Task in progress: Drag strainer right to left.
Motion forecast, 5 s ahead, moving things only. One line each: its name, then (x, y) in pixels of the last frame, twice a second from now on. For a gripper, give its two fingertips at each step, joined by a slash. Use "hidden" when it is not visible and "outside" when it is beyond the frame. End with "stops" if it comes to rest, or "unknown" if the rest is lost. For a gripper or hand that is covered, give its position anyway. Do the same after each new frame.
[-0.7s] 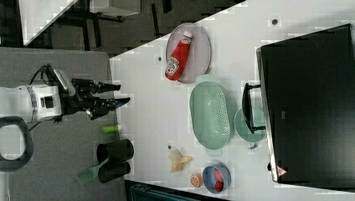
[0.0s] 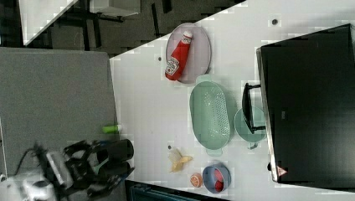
green oval strainer: (212, 115) (212, 115) (212, 115) (212, 115) (205, 116) (198, 117) (190, 118) (181, 118) (173, 119) (164, 119) (158, 120)
robot gripper: (109, 143)/(134, 168) (141, 130)/(160, 154) (172, 116)/(185, 139) (204, 103)/(210, 125) (200, 105)/(205, 126) (194, 107)/(198, 128) (188, 109)/(191, 130) (182, 109)/(183, 128) (172, 109)/(174, 129) (163, 110)/(165, 129) (157, 109)/(158, 128)

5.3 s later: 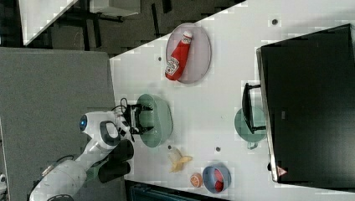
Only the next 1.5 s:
green oval strainer: (154, 120) (152, 121) (149, 121) (147, 122)
robot gripper: (153, 109)/(154, 127) (150, 111)/(151, 130) (147, 114)/(148, 133) (144, 116)/(145, 135)

